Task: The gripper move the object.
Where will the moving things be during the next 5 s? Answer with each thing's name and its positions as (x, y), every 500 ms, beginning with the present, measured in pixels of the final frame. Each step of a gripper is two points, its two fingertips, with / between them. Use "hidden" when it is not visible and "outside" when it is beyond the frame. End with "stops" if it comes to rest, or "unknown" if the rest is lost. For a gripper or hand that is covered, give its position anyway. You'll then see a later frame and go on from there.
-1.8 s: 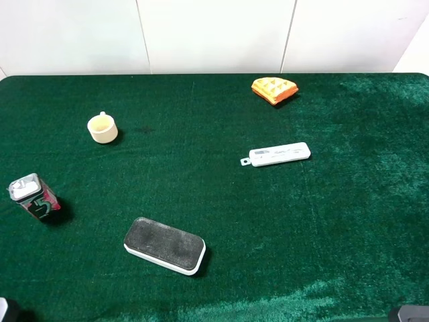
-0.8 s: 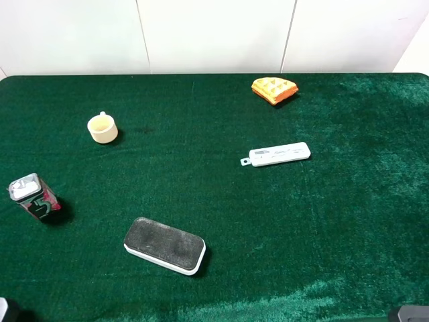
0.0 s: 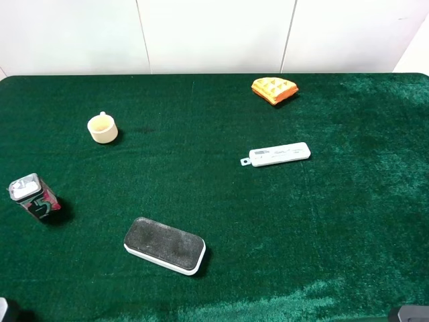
black robot gripper: outside outside outside outside outside (0, 200)/(33, 185) (5, 203)/(49, 188) (11, 207)/(65, 191) (17, 213)/(72, 195) (25, 215)/(69, 200) (31, 215)/(65, 204)

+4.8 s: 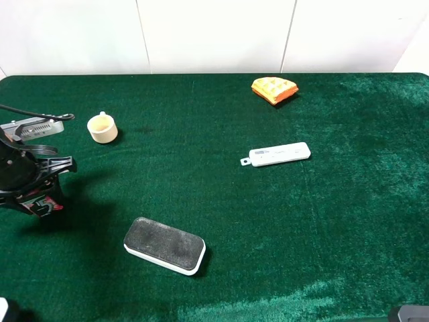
black and pink gum container: (37, 195) (38, 198) (26, 178) (16, 147) (37, 117) (79, 103) (118, 99) (128, 105) (138, 112) (141, 117) (142, 119)
black robot gripper: (31, 214)/(64, 203) (32, 218)/(65, 206) (19, 197)/(54, 185) (8, 166)/(46, 155) (29, 133)/(65, 126) (72, 117)/(104, 115) (111, 111)/(139, 113) (122, 118)/(147, 120) (129, 124)/(153, 126) (132, 129)/(156, 131) (129, 124)/(157, 127)

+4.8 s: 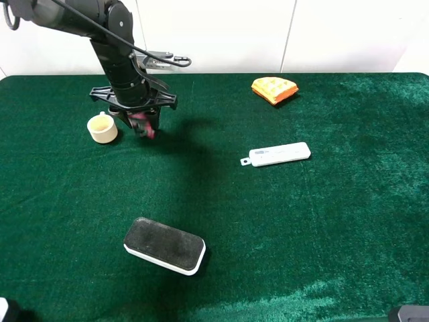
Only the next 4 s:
black robot gripper: (131, 128)/(157, 130) (123, 116)/(158, 119) (114, 104)/(160, 108) (88, 80)/(145, 90) (50, 42)/(115, 55) (8, 53)/(45, 67) outside outside outside

